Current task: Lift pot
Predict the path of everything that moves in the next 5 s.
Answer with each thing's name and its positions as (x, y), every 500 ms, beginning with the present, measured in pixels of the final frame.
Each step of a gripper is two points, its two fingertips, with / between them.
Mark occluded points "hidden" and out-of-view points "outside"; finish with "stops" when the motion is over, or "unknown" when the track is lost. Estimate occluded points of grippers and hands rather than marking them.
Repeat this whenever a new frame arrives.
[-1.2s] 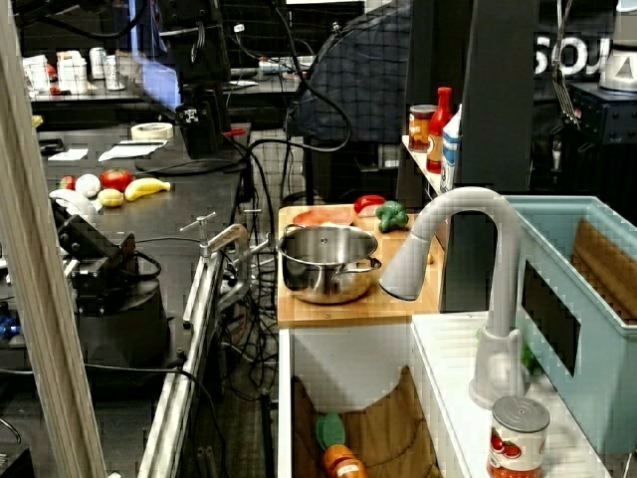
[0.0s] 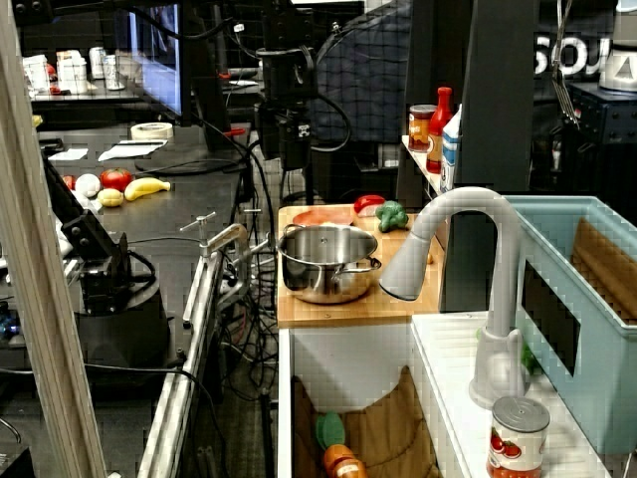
stainless steel pot: (328, 263) (328, 263) (328, 263) (328, 263) (328, 263) (327, 264) (325, 265) (325, 265) (304, 265) (305, 242) (307, 220)
black robot gripper: (295, 170)/(270, 159) (317, 200)/(315, 186) (318, 209)/(332, 194) (299, 233)/(321, 215) (290, 249)/(312, 232) (291, 269)/(311, 250) (295, 295)/(315, 273) (307, 301)/(322, 284) (303, 296)/(308, 289) (309, 269)/(313, 262) (315, 242)/(317, 236)

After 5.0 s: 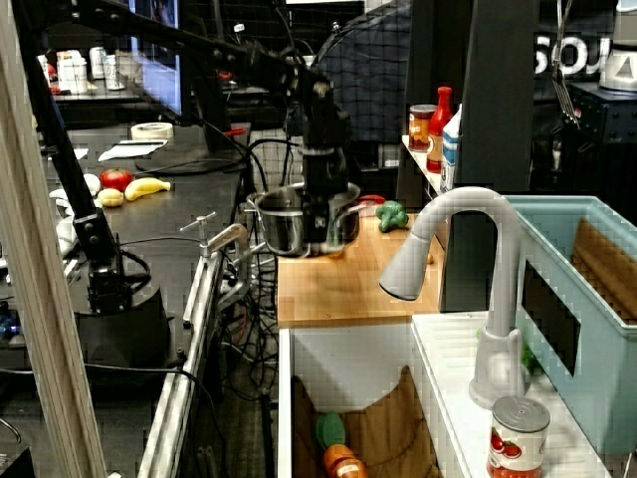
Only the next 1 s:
stainless steel pot: (307, 220) (315, 200) (323, 179)
black robot gripper: (315, 242)/(317, 236) (318, 219)/(320, 213) (322, 196)/(323, 190)

